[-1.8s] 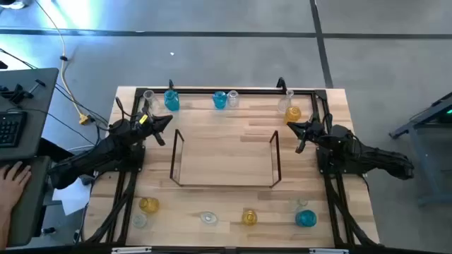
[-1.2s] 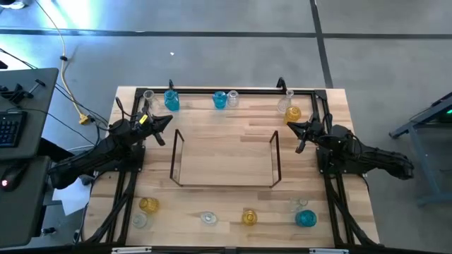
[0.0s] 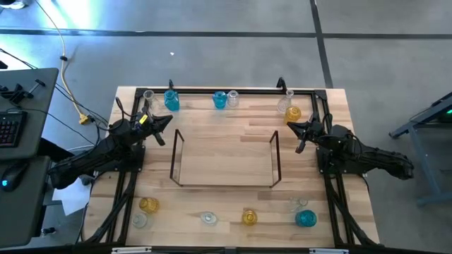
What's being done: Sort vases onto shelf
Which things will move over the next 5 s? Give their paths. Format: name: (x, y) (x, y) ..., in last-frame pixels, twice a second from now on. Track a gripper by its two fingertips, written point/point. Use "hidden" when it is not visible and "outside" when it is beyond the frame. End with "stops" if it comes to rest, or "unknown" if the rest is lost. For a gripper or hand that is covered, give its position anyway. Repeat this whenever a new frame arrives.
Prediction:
robot's left gripper: (173, 116)/(173, 116) (171, 114)/(171, 114) (168, 114)/(168, 114) (186, 111)/(186, 111) (191, 109)/(191, 109) (177, 105)/(177, 105) (171, 100)/(173, 103) (171, 99)/(172, 104) (167, 94)/(168, 98) (165, 90)/(166, 95) (165, 87)/(166, 92)

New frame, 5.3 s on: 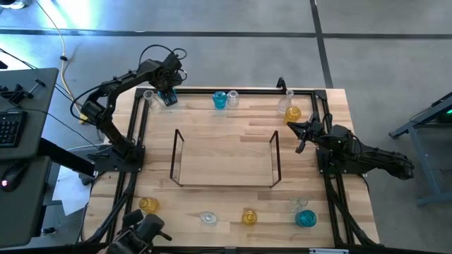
blue glass vase: (167, 97) (167, 97) (180, 110) (192, 124) (196, 133) (197, 141) (196, 142) (195, 143) stops
robot's left gripper: (165, 89)/(167, 93) (166, 92)/(167, 93) (176, 96)/(176, 97) (191, 118)/(191, 120) (191, 138)/(191, 139) (195, 137)/(194, 138) (194, 139)/(194, 140) (191, 138)/(188, 143) stops

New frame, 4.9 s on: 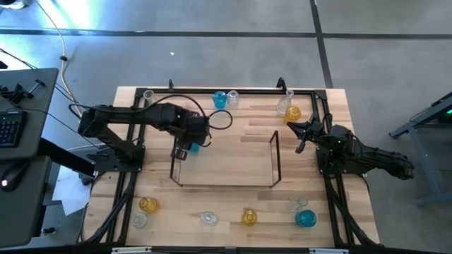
robot's left gripper: (193, 136)/(190, 143) (192, 144)/(192, 144) (193, 147)/(193, 147) (197, 141)/(197, 141) (200, 137)/(200, 137) (196, 134)/(196, 138) (193, 132)/(194, 137) (194, 132)/(195, 137) (213, 129)/(213, 129) (222, 120)/(222, 120) (224, 116)/(224, 116)

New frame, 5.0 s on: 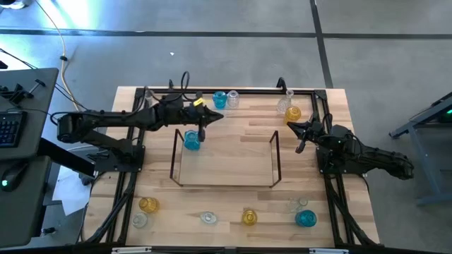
robot's left gripper: (224, 116)/(224, 116) (216, 114)/(216, 114) (210, 113)/(210, 113) (211, 114)/(211, 114) (206, 118)/(206, 118) (198, 111)/(198, 111) (193, 109)/(193, 109) (191, 110)/(191, 110) (191, 110)/(191, 110) (192, 112)/(192, 112) (192, 116)/(192, 116)
robot's right gripper: (287, 123)/(287, 123) (287, 123)/(287, 123) (287, 123)/(287, 123) (287, 123)/(287, 123) (287, 123)/(287, 123) (287, 123)/(287, 123) (287, 123)/(287, 123) (298, 109)/(298, 109) (293, 107)/(296, 105) (288, 94)/(299, 92) (283, 91)/(294, 89)

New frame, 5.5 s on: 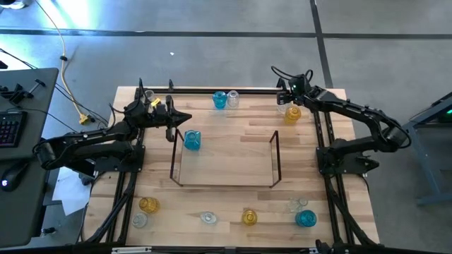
clear teardrop glass vase: (285, 102) (270, 107) (254, 113) (238, 122) (220, 138) (215, 142) stops
robot's right gripper: (285, 94)/(293, 93) (285, 93)/(290, 92) (266, 90)/(270, 87) (227, 126)/(229, 121) (211, 136)/(213, 131) (211, 137)/(213, 131) (211, 137)/(213, 132) (209, 138)/(213, 130) (210, 130)/(213, 122) (246, 132)/(246, 132) (250, 150)/(250, 149)

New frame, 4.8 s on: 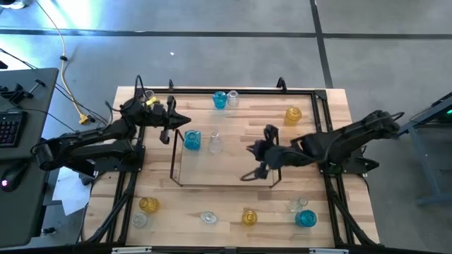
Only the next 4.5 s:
robot's left gripper: (191, 120)/(191, 120) (184, 122)/(184, 122) (185, 127)/(185, 127) (168, 132)/(168, 132) (165, 149)/(165, 149) (154, 167)/(154, 167) (149, 188)/(149, 189) (140, 195)/(140, 199) (139, 197)/(139, 202) (143, 194)/(143, 201)
robot's right gripper: (247, 148)/(247, 148) (255, 146)/(255, 146) (265, 129)/(265, 129) (260, 136)/(260, 136) (257, 138)/(257, 138) stops

